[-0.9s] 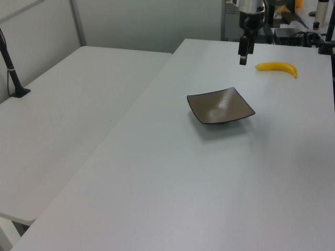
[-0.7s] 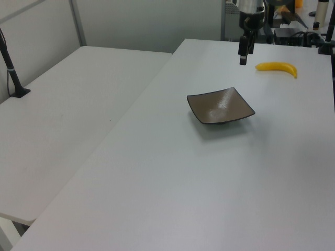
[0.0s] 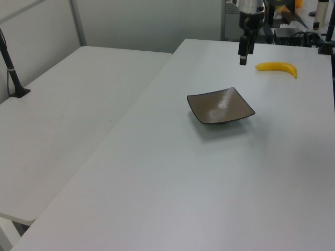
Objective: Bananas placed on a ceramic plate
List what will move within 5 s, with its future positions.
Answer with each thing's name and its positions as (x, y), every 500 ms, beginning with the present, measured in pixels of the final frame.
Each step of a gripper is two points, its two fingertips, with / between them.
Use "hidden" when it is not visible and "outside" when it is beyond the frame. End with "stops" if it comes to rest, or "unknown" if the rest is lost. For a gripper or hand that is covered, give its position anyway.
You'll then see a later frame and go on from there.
yellow banana: (278, 67) (278, 67) (278, 67) (278, 67) (278, 67) (278, 67) (278, 67) (277, 68) (276, 68) (261, 55) (236, 57)
gripper: (249, 54)/(243, 65) (251, 53)/(244, 63) (258, 46)/(250, 58) (270, 39)/(263, 50) (274, 42)/(269, 54) (277, 45)/(272, 57) (280, 53)/(276, 66) (283, 63)/(279, 73) (282, 66)/(280, 71) (267, 56)/(265, 60) (243, 58)/(240, 60)

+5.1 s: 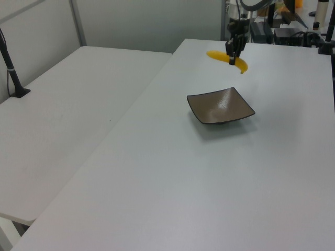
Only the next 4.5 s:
yellow banana: (229, 59) (217, 74) (218, 105) (216, 106) (213, 107) stops
gripper: (237, 62)/(233, 64) (225, 76)/(221, 79) (226, 76)/(217, 82) (225, 71)/(216, 80) (234, 55)/(228, 67) (250, 49)/(245, 59) (253, 42)/(245, 49) (253, 45)/(248, 53) (249, 47)/(245, 55) (248, 49)/(245, 58)

